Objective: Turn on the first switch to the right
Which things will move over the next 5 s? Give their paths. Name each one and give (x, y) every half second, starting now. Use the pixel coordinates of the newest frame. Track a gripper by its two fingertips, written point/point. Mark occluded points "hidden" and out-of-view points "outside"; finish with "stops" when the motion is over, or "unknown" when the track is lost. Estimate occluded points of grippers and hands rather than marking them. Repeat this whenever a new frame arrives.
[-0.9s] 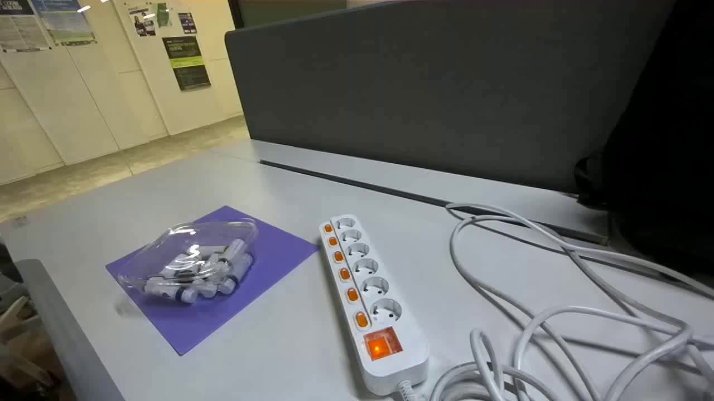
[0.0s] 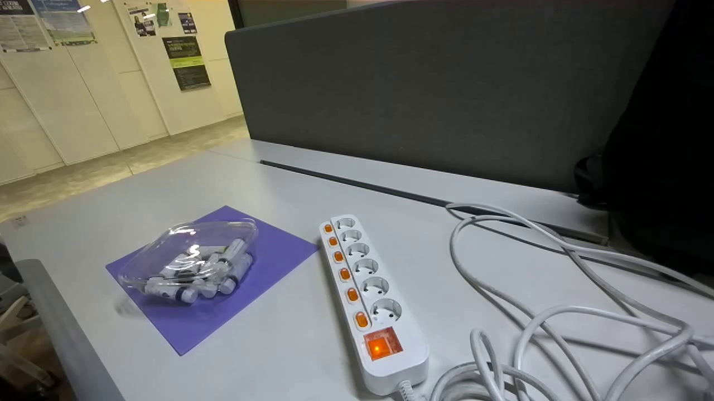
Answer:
black robot gripper: outside outside (215, 21)/(209, 22) (303, 115)/(294, 116) (334, 202)/(327, 200) (338, 223)/(331, 221) (343, 270)/(337, 266) (352, 298)/(347, 293) (361, 305)/(357, 301) (361, 301)/(357, 297) (361, 296)/(357, 292)

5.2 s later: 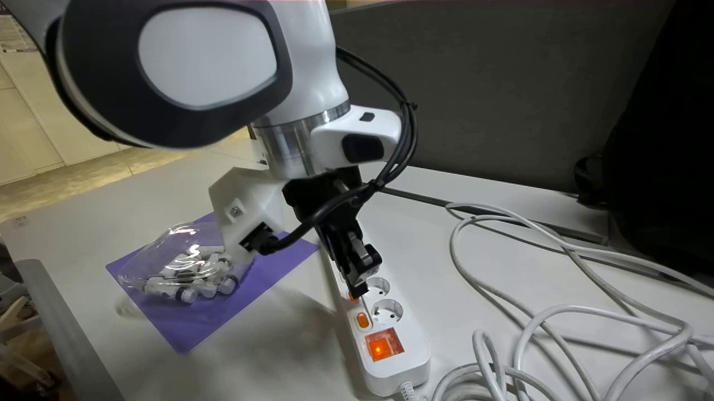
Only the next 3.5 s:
black robot gripper: (361, 294)/(357, 291) (361, 305)/(356, 301) (359, 317)/(355, 312) (353, 324)/(349, 319) (355, 322)/(351, 318) (360, 321)/(355, 317) stops

